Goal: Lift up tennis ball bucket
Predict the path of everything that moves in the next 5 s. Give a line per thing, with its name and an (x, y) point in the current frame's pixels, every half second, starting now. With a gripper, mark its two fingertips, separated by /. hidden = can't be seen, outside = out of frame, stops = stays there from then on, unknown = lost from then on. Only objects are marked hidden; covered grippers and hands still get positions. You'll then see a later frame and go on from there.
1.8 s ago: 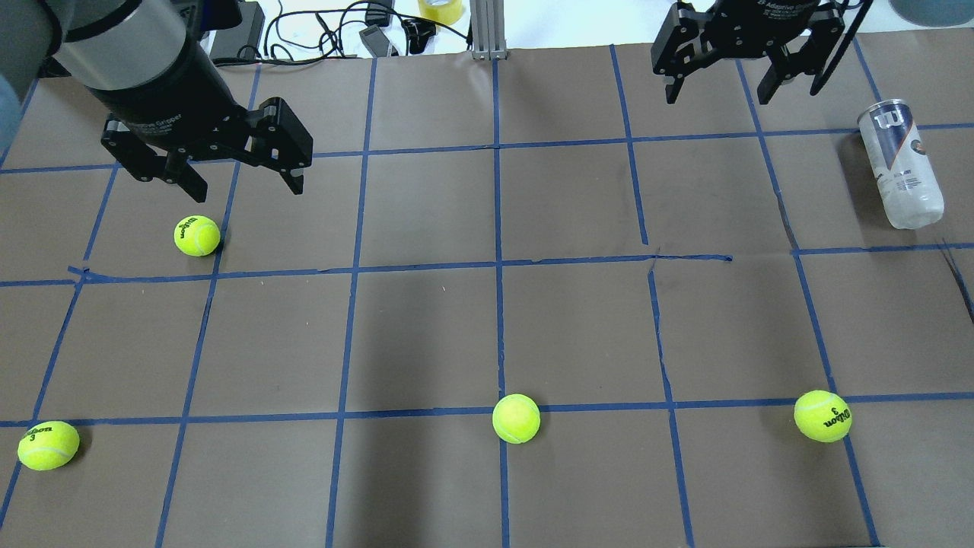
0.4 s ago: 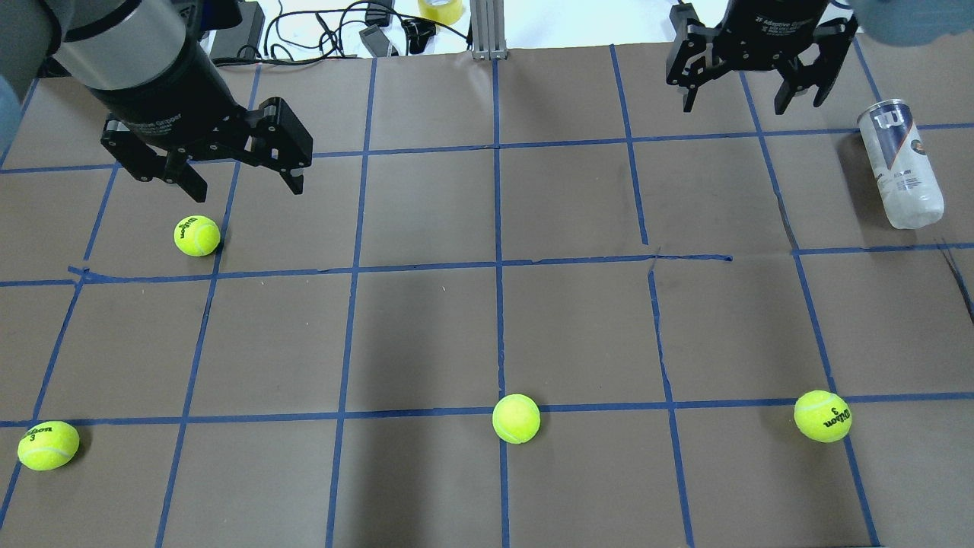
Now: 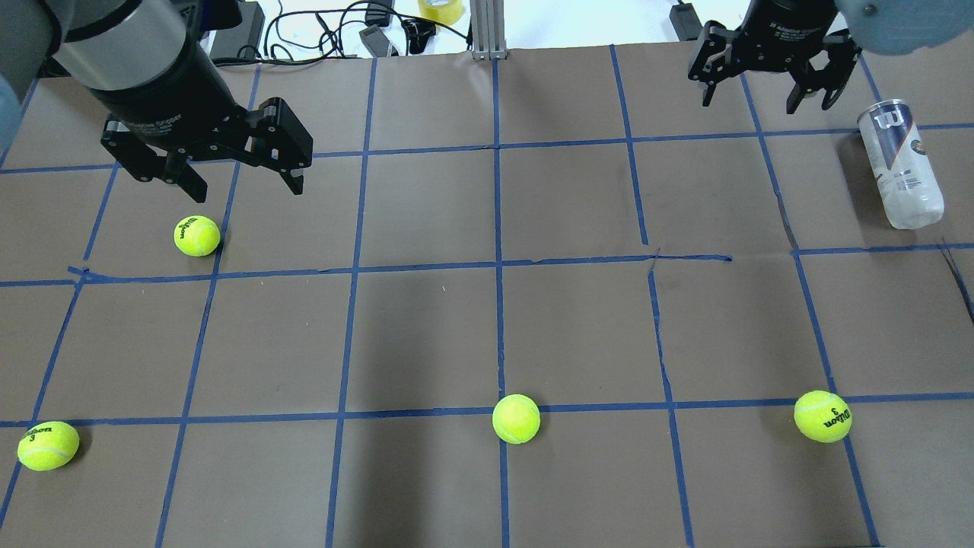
robot's right gripper: (709, 101)/(786, 107) (761, 89)/(831, 93) (816, 91)/(884, 91) (846, 103)/(910, 100) (860, 111)/(921, 107) (864, 123)/(922, 115) (858, 138)/(912, 129) (854, 142)/(905, 132) (849, 139)/(896, 128) (853, 136)/(890, 128) (845, 130)/(881, 120)

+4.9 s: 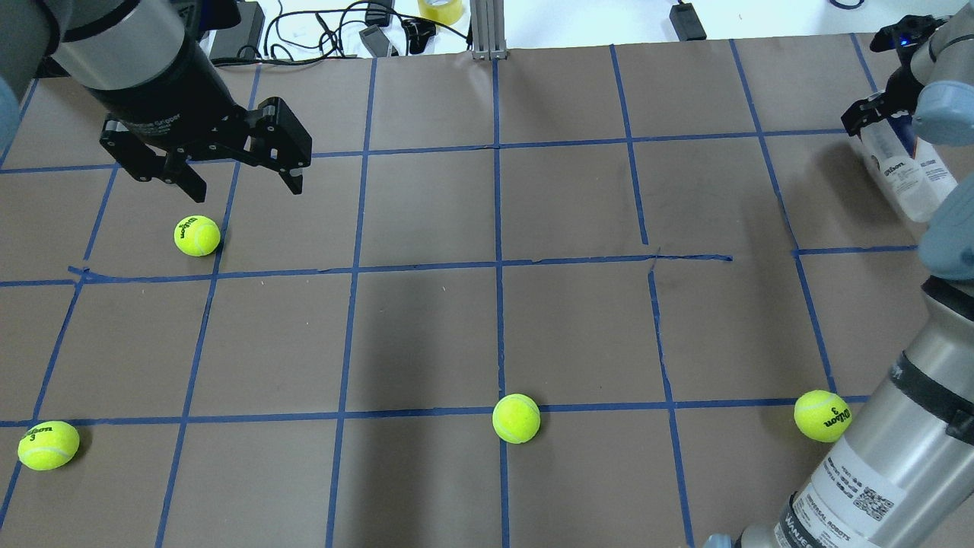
clear tennis ball can: (907, 163) (831, 140) (748, 127) (655, 135) (551, 145) (477, 207) (463, 229) (451, 242) (445, 237) stops
robot's left gripper: (208, 195)/(295, 186) (208, 194)/(295, 185) (207, 194)/(295, 185) (207, 194)/(295, 185) (208, 195)/(295, 186) (208, 195)/(295, 186) (207, 195)/(295, 186) (207, 195)/(295, 187) (207, 196)/(295, 188) (210, 197)/(297, 189) (240, 193)/(320, 182)
robot's right gripper: (852, 129)/(889, 120) (798, 121)/(833, 109) (666, 111)/(695, 90) (583, 134)/(605, 104) (488, 157)/(497, 120) (425, 230)/(422, 192) (410, 250)/(407, 213) (401, 274)/(398, 229) (403, 255)/(408, 205) (455, 202)/(471, 155) (531, 152)/(562, 111)

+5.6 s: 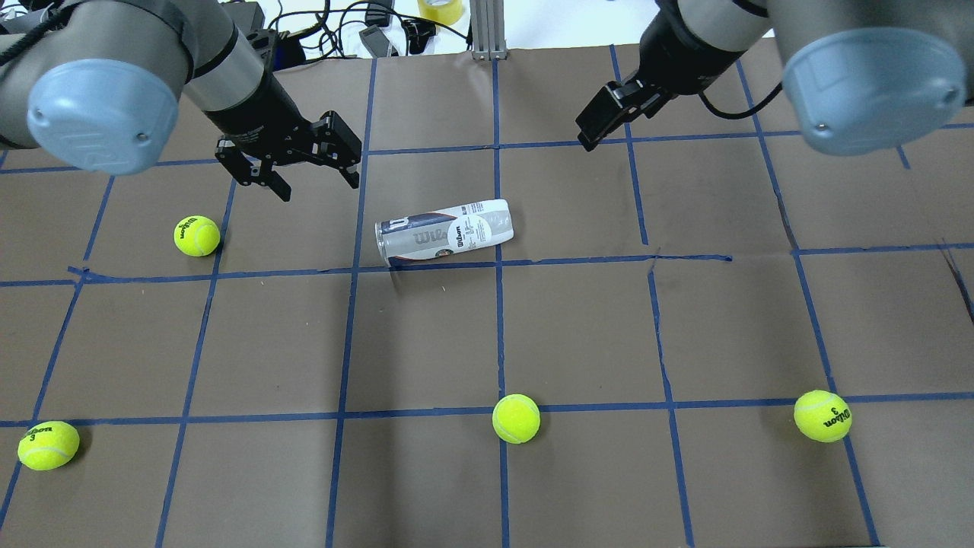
clear tennis ball can: (444, 233) (444, 233) (444, 233) (443, 233) (444, 224) (440, 194) (426, 163) (400, 154) (383, 154) stops
robot's left gripper: (293, 195)/(355, 182) (337, 203)/(381, 179) (370, 229)/(405, 204) (379, 243)/(404, 224) (399, 215)/(400, 214) (407, 177)/(407, 177) (419, 127)/(419, 127) (401, 129)/(401, 129) (401, 139)/(401, 139) (389, 137)/(416, 137) (366, 103)/(428, 105)
robot's right gripper: (587, 143)/(644, 114) (621, 147)/(689, 118) (627, 145)/(697, 122) (624, 144)/(695, 123) (624, 145)/(696, 124) (648, 146)/(725, 125) (674, 184)/(755, 162) (677, 201)/(757, 179) stops

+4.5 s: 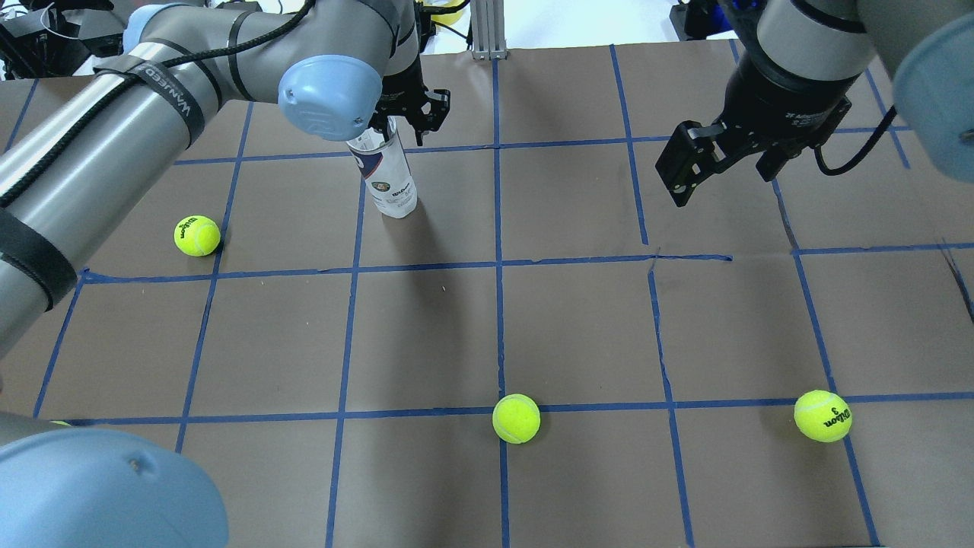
robot's left gripper: (392, 138)/(413, 139) (368, 107)/(428, 109) (338, 88)/(411, 89) (295, 153)/(374, 155) (233, 148)/(313, 142) (223, 152)/(304, 148) (219, 155)/(300, 151) (213, 163)/(296, 160) (210, 160)/(291, 155) (230, 159)/(304, 157) (243, 158)/(318, 152)
robot's right gripper: (679, 198)/(758, 175) (678, 195)/(758, 173) (678, 196)/(758, 174) (678, 197)/(758, 174) (678, 195)/(758, 173) (678, 194)/(758, 173) (691, 172)/(775, 156) stops

